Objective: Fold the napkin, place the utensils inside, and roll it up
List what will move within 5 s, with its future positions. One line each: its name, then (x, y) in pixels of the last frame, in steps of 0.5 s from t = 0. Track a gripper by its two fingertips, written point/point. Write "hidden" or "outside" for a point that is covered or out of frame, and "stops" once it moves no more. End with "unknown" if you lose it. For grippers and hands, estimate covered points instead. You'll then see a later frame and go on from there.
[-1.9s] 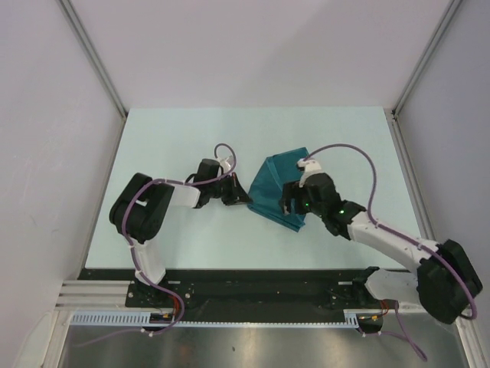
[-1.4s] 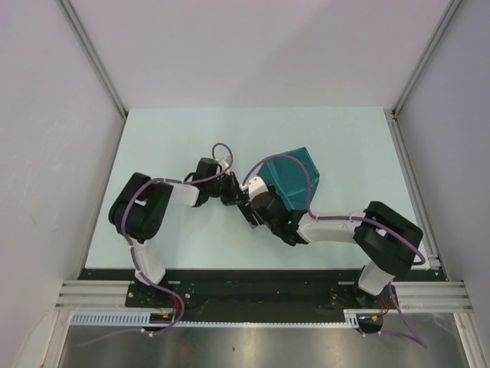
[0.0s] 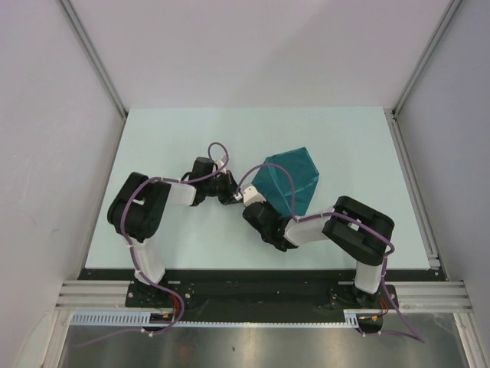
robot's left gripper: (249, 199)/(249, 199) (232, 195)/(242, 188) (224, 198)/(238, 199) (231, 200)/(246, 205) (239, 198)/(251, 203) (243, 200)/(249, 202) (249, 198)/(249, 198) stops
robot's right gripper: (264, 208)/(267, 205) (261, 211)/(261, 211) (257, 211)/(257, 211) (259, 214)/(259, 214) (260, 214)/(260, 214) (260, 214)/(260, 214) (261, 207)/(266, 207) (262, 215)/(274, 208) (253, 213)/(267, 199) (250, 223)/(263, 208) (255, 225)/(266, 214)

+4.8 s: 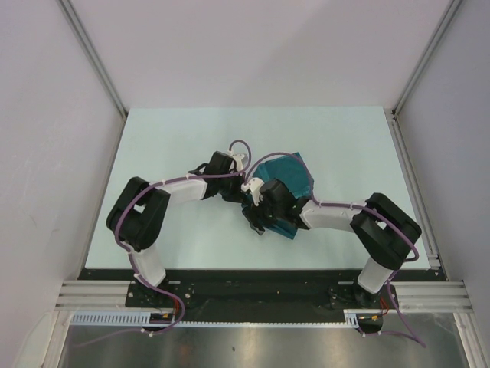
robot's left gripper: (248, 201)/(248, 201) (248, 201)/(248, 201) (240, 194)/(252, 195) (224, 196)/(240, 199) (234, 196)/(249, 203) (240, 204)/(250, 210) (244, 209)/(244, 209) stops
robot's right gripper: (252, 226)/(264, 212) (258, 220)/(264, 214) (259, 217)/(259, 217) (254, 223)/(254, 223) (258, 223)/(258, 223) (259, 220)/(259, 220) (259, 220)/(259, 220) (260, 215)/(265, 217) (263, 225)/(273, 222) (268, 233)/(275, 229) (271, 236)/(271, 236)

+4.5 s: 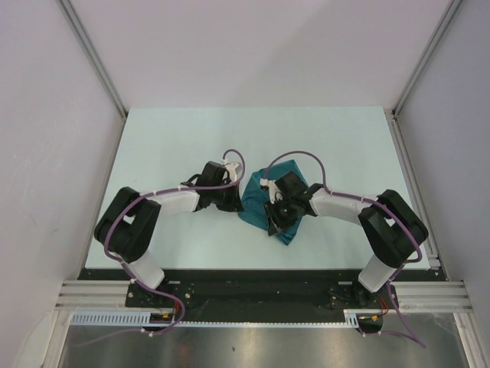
robot's left gripper: (242, 209)/(242, 209) (244, 207)/(244, 207) (244, 207)/(244, 207) (244, 207)/(244, 207) (244, 207)/(244, 207) (244, 207)/(244, 207) (244, 207)/(244, 207) (244, 207)/(244, 207) (243, 206)/(246, 206) (233, 201)/(245, 201) (241, 204)/(249, 204)
robot's right gripper: (269, 234)/(274, 231) (271, 235)/(271, 235) (269, 233)/(275, 233) (261, 212)/(267, 208) (265, 238)/(272, 235) (284, 232)/(292, 230) (261, 210)/(266, 208) (255, 219)/(258, 219) (259, 220)/(261, 219) stops

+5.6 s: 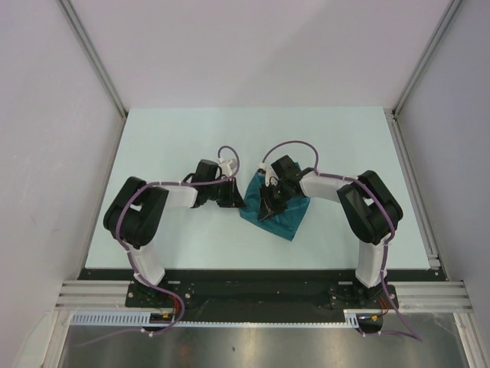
teal cloth napkin: (276, 201) (276, 201) (276, 201) (275, 200) (272, 203) (269, 208) stops
robot's left gripper: (246, 206)/(246, 206) (246, 206)/(246, 206) (246, 207)/(246, 207) (245, 207)/(246, 207) (227, 199)/(239, 198) (235, 213)/(247, 216) (233, 221)/(244, 223) (240, 224)/(241, 224) (236, 222)/(236, 222) stops
robot's right gripper: (259, 219)/(261, 219) (245, 218)/(256, 209) (251, 224)/(260, 213) (254, 219)/(257, 216) (251, 233)/(251, 233) (251, 232)/(251, 232) (252, 232)/(252, 232) (251, 232)/(251, 232) (248, 221)/(256, 218) (254, 240)/(262, 225) (254, 234)/(261, 219)

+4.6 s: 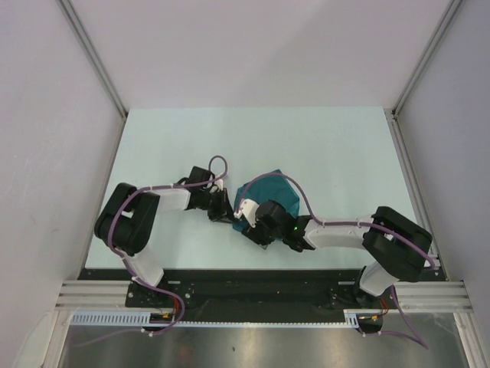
robot's left gripper: (238, 222)/(238, 222) (238, 222)/(238, 222) (232, 216)/(244, 214) (224, 210)/(238, 212) (233, 211)/(246, 217) (237, 216)/(247, 221) (244, 218)/(244, 218) (246, 217)/(246, 217) (246, 217)/(246, 217) (246, 217)/(246, 217) (231, 204)/(246, 207)
robot's right gripper: (254, 237)/(262, 223) (253, 232)/(259, 219) (252, 231)/(254, 228) (250, 235)/(251, 235) (253, 234)/(253, 234) (255, 232)/(255, 232) (255, 230)/(256, 231) (258, 215)/(266, 213) (254, 235)/(264, 219) (256, 233)/(259, 228) (255, 232)/(256, 230)

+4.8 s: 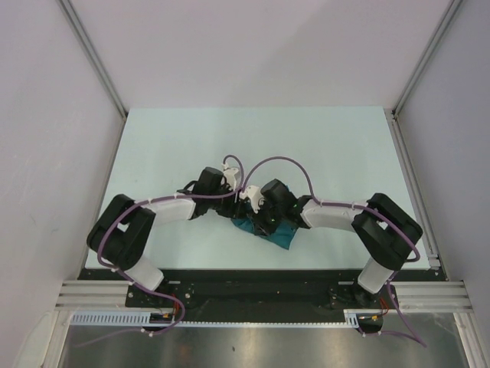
teal cloth napkin: (267, 216) (267, 217) (267, 218) (267, 218) (267, 218) (267, 219) (266, 225) stops
robot's left gripper: (238, 212)/(249, 215) (228, 211)/(243, 214) (239, 213)/(242, 213) (242, 214)/(242, 214) (242, 214)/(242, 214) (241, 214)/(243, 214) (227, 203)/(241, 203) (230, 217)/(242, 219) (236, 220)/(243, 221) (242, 221)/(242, 221) (244, 220)/(244, 220)
robot's right gripper: (255, 232)/(257, 230) (255, 232)/(256, 230) (255, 231)/(256, 230) (253, 225)/(264, 212) (252, 235)/(262, 219) (255, 232)/(258, 228) (253, 238)/(255, 236) (255, 240)/(256, 240) (256, 238)/(257, 239) (257, 235)/(259, 236) (251, 225)/(260, 216)

